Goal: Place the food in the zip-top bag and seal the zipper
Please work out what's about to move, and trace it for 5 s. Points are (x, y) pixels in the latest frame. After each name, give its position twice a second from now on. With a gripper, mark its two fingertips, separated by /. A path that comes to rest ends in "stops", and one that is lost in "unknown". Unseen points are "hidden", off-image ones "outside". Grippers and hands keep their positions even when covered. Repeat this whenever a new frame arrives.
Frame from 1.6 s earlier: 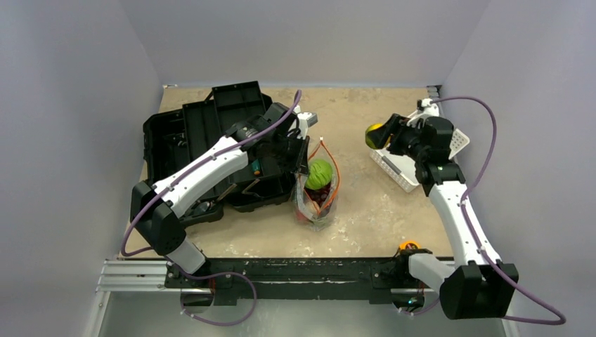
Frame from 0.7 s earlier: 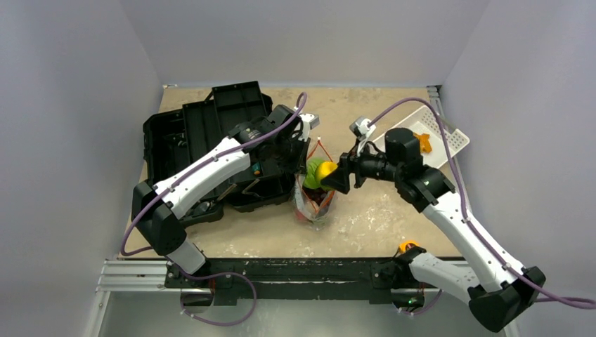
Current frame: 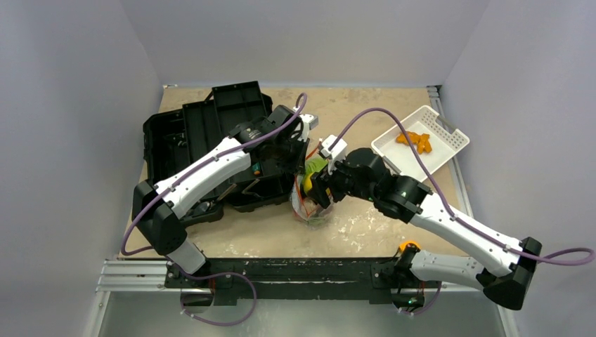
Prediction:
yellow fruit: (315, 185) (313, 197) (311, 206) (310, 210) (309, 212) (305, 215) (298, 217) hidden hidden hidden hidden
clear zip-top bag with orange zipper: (313, 188) (315, 187) (317, 188) (320, 191) (319, 193) (315, 196) (310, 200) (303, 208) (291, 221) (286, 228) (289, 228)
green cabbage: (317, 170) (316, 173) (316, 176) (317, 181) (318, 183) (317, 185) (316, 187) hidden hidden (291, 209) (293, 210)
bunch of purple grapes: (318, 197) (322, 197) (326, 197) (328, 197) (327, 198) (326, 202) (324, 206) (313, 217) (294, 229) (285, 236) (290, 237)
robot's left gripper: (304, 173)/(304, 173) (305, 171)/(305, 171) (307, 169)/(307, 169) (310, 172)/(310, 172) (313, 179)/(313, 179) (313, 185)/(315, 185) (304, 188)/(320, 200) (311, 192)/(311, 192) (287, 199)/(287, 199) (282, 206)/(282, 206) (283, 207)/(283, 207)
robot's right gripper: (310, 192)/(323, 178) (304, 199)/(320, 180) (323, 159)/(347, 147) (337, 152)/(352, 146) (339, 177)/(353, 175) (325, 193)/(325, 193) (321, 189)/(321, 189) (320, 185)/(321, 185) (315, 188)/(323, 178) (315, 197)/(320, 185) (311, 198)/(315, 188)

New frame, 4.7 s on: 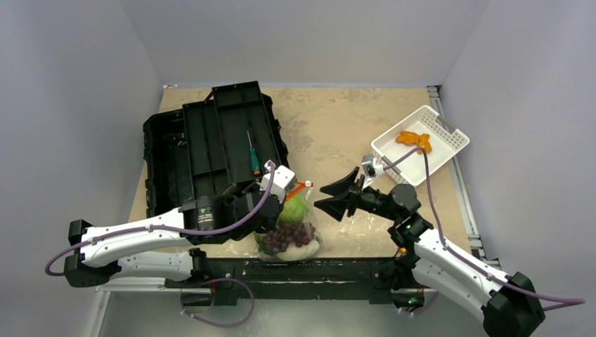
bunch of purple grapes: (289, 236) (291, 237) (293, 238) (296, 238) (300, 236) stops
robot's left gripper: (282, 206)/(282, 206) (283, 208)/(283, 208) (286, 210)/(286, 210) (277, 189)/(297, 202) (305, 178)/(321, 192) (311, 182)/(319, 190) (314, 188)/(315, 189) (315, 188)/(316, 190) (316, 189)/(317, 190) (317, 188)/(317, 188) (309, 195)/(309, 195)
robot's right gripper: (315, 202)/(319, 190) (310, 198)/(313, 189) (308, 194)/(308, 193) (312, 194)/(312, 194) (312, 196)/(312, 196) (312, 195)/(312, 195) stops

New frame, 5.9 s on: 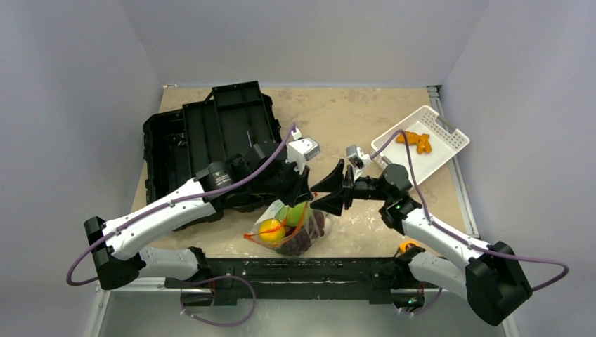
robot's left gripper: (311, 196)/(311, 196) (312, 196)/(312, 196) (310, 195)/(310, 195) (309, 197)/(309, 197) (310, 198)/(310, 198) (311, 198)/(311, 198) (311, 198)/(311, 198) (309, 199)/(309, 199) (308, 200)/(308, 200) (310, 194)/(310, 194) (293, 192)/(307, 204)
robot's right gripper: (311, 204)/(310, 191) (309, 200)/(309, 200) (325, 187)/(325, 187) (314, 198)/(313, 193) (313, 206)/(311, 197) (310, 203)/(309, 200) (317, 198)/(317, 198) (316, 193)/(316, 182) (313, 215)/(310, 198) (307, 205)/(307, 205) (308, 207)/(308, 207)

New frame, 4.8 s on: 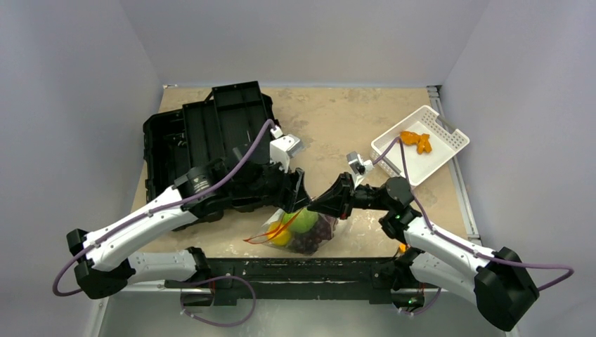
yellow fruit: (278, 234) (280, 234) (284, 236) (286, 237) (286, 243) (283, 252) (294, 242) (299, 238) (305, 239) (315, 238) (320, 238)
clear zip-top bag with orange zipper: (296, 230) (298, 230) (297, 227) (299, 226) (299, 229) (293, 232) (298, 220) (298, 214) (299, 218) (302, 224) (304, 231)
green cabbage: (300, 220) (303, 220) (303, 218) (304, 215) (300, 218) (292, 222) (292, 211) (292, 208) (290, 212) (292, 218) (291, 226)
bunch of purple grapes: (312, 236) (314, 236) (317, 229) (318, 227) (316, 229) (307, 231) (309, 215) (308, 202) hidden hidden hidden
robot's left gripper: (296, 190)/(310, 201) (296, 201)/(310, 215) (294, 206)/(296, 208) (299, 206)/(305, 212) (302, 211)/(302, 211) (293, 211)/(293, 211) (289, 193)/(289, 193) (286, 190)/(286, 190) (288, 195)/(288, 195) (269, 188)/(285, 182) (268, 191)/(284, 203)
robot's right gripper: (307, 207)/(307, 207) (308, 205)/(308, 205) (311, 201)/(311, 201) (310, 196)/(310, 196) (308, 196)/(311, 189) (303, 190)/(310, 176) (305, 192)/(322, 179) (290, 227)/(305, 208) (295, 210)/(295, 210) (299, 208)/(299, 208) (295, 220)/(295, 220)

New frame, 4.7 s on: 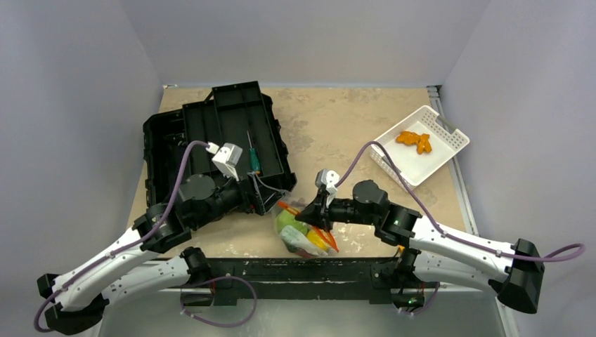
yellow fruit: (320, 238) (320, 237) (320, 236) (320, 235) (321, 235) (322, 236) (323, 231) (324, 226) (325, 222) stops
robot's left gripper: (265, 186)/(283, 192) (270, 201)/(282, 214) (270, 197)/(283, 213) (274, 202)/(283, 215) (279, 210)/(279, 210) (279, 208)/(279, 208) (279, 207)/(279, 207) (245, 186)/(264, 207) (256, 199)/(270, 215) (274, 201)/(282, 215) (275, 203)/(279, 212)
robot's right gripper: (295, 217)/(295, 217) (295, 221)/(295, 221) (293, 216)/(293, 216) (293, 215)/(293, 215) (292, 210)/(293, 208) (283, 229)/(290, 202) (272, 231)/(278, 212) (281, 214)/(281, 214) (284, 210)/(284, 210) stops

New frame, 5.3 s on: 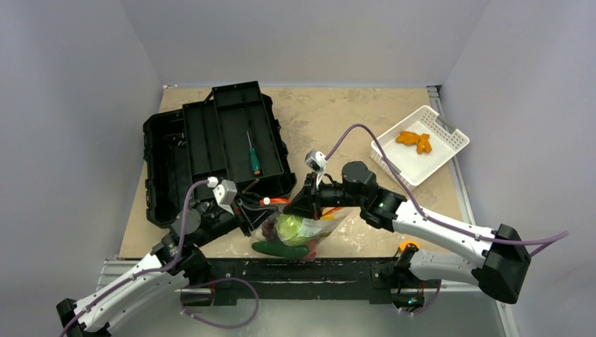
yellow fruit: (325, 218) (315, 215) (313, 215) (309, 215) (304, 218) (303, 220) (306, 224) (304, 221) (305, 226) (306, 232) (307, 237)
clear zip-top bag with orange zipper: (297, 228) (290, 229) (288, 232) (284, 232) (277, 233) stops
green cabbage: (293, 229) (293, 231) (295, 230) (292, 229) (285, 230) (285, 232) (286, 235) (286, 232) (284, 233) (282, 235) (280, 236)
bunch of purple grapes: (271, 230) (270, 236) (271, 239) (267, 239) (260, 239) (258, 241) (261, 241) (259, 240) hidden hidden hidden
dark green cucumber: (280, 249) (280, 254) (280, 257) (277, 258) (269, 259) (265, 259) (265, 257) (265, 259) (263, 255) (260, 250) (257, 246)
robot's left gripper: (277, 206)/(277, 206) (282, 212)/(282, 212) (280, 215)/(280, 215) (277, 215)/(277, 215) (270, 211)/(270, 211) (269, 211)/(269, 212) (276, 212)/(281, 223) (280, 212)/(280, 212) (268, 210)/(268, 210) (264, 211)/(264, 211) (270, 204)/(279, 219)
robot's right gripper: (284, 210)/(284, 210) (271, 213)/(274, 194) (267, 214)/(267, 207) (265, 212)/(265, 211) (269, 206)/(269, 205) (272, 206)/(272, 206) (271, 209)/(271, 208) (271, 207)/(271, 206) (280, 209)/(280, 209) (285, 215)/(285, 214) (284, 219)/(284, 218)

